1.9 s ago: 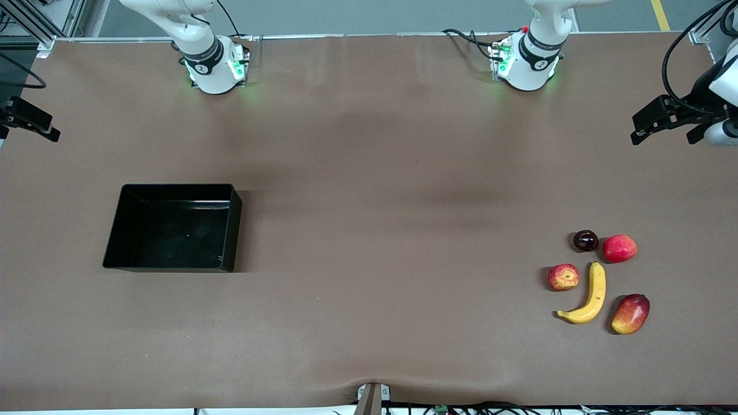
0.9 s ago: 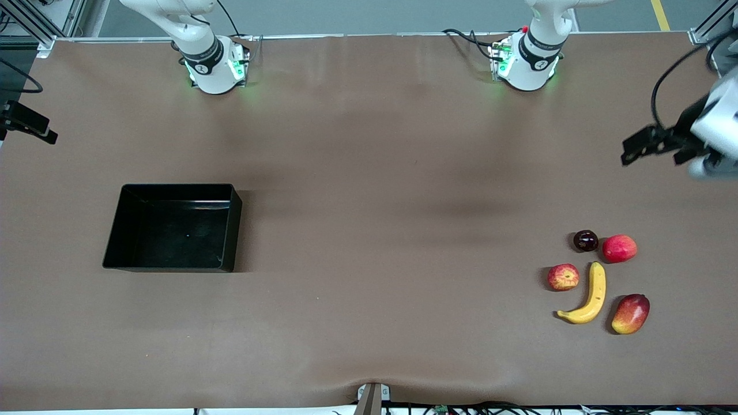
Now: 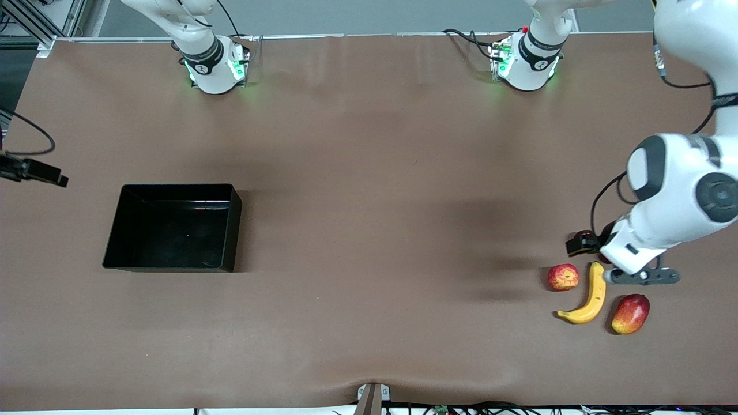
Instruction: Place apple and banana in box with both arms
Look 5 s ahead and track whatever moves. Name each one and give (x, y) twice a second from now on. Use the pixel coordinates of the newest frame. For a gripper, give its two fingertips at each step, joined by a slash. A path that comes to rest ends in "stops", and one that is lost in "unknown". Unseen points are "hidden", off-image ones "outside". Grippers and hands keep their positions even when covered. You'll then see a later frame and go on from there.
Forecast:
black box: (173, 227) (173, 227) (173, 227) (174, 227) (182, 225) (219, 227) (255, 229) (329, 227) (390, 229) (398, 230) (399, 231)
red-yellow apple: (563, 277) (563, 277) (563, 277) (564, 279) (566, 284) (568, 272) (569, 261) (561, 246) (541, 239) (487, 225) hidden
robot's left gripper: (571, 254)/(608, 254) (557, 270)/(591, 271) (551, 275)/(583, 276) (554, 278)/(577, 278) (556, 283)/(580, 284) (556, 272)/(581, 273) (558, 258)/(585, 258) (549, 244)/(576, 243) (531, 238)/(558, 235) (477, 223)/(502, 218) (427, 220)/(450, 217)
robot's right gripper: (22, 177)/(64, 183) (55, 214)/(92, 220) (75, 229)/(107, 230) (107, 227)/(125, 226) (121, 225)/(123, 225) (116, 224)/(118, 224) (189, 226)/(191, 226) (268, 226)/(270, 225) (332, 222)/(334, 222) (339, 225)/(345, 225) (306, 241)/(335, 244)

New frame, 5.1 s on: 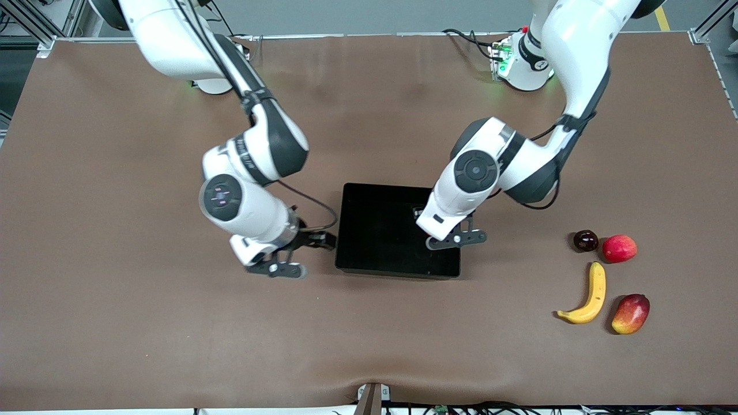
robot's left gripper: (424, 221)/(448, 218) (414, 222)/(436, 220) (409, 220)/(434, 218) (427, 236)/(461, 232) (514, 261)/(552, 259) (566, 281)/(604, 288) (584, 292)/(617, 303) (581, 295)/(605, 303) (584, 299)/(606, 306) (583, 298)/(605, 306) (582, 303)/(594, 308)
robot's right gripper: (299, 244)/(331, 246) (226, 244)/(261, 252) (129, 216)/(169, 223) (52, 178)/(98, 183) (17, 134)/(64, 142) (9, 141)/(57, 149) (6, 141)/(53, 149) (8, 141)/(55, 149) (14, 143)/(62, 148) stops

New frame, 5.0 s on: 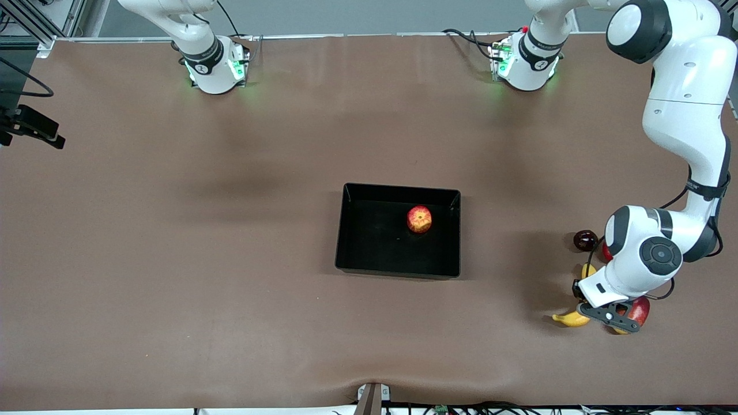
yellow banana: (583, 299) (553, 293) (481, 271) (413, 245) (386, 236) (380, 240) stops
robot's left gripper: (582, 302)/(594, 307) (552, 296)/(565, 301) (481, 273)/(494, 275) (411, 242)/(424, 243) (385, 234)/(397, 234) (381, 240)/(392, 240) (374, 249)/(405, 248) (453, 267)/(491, 259) (535, 255)/(577, 245) (587, 213)/(636, 208) (617, 171)/(669, 171)

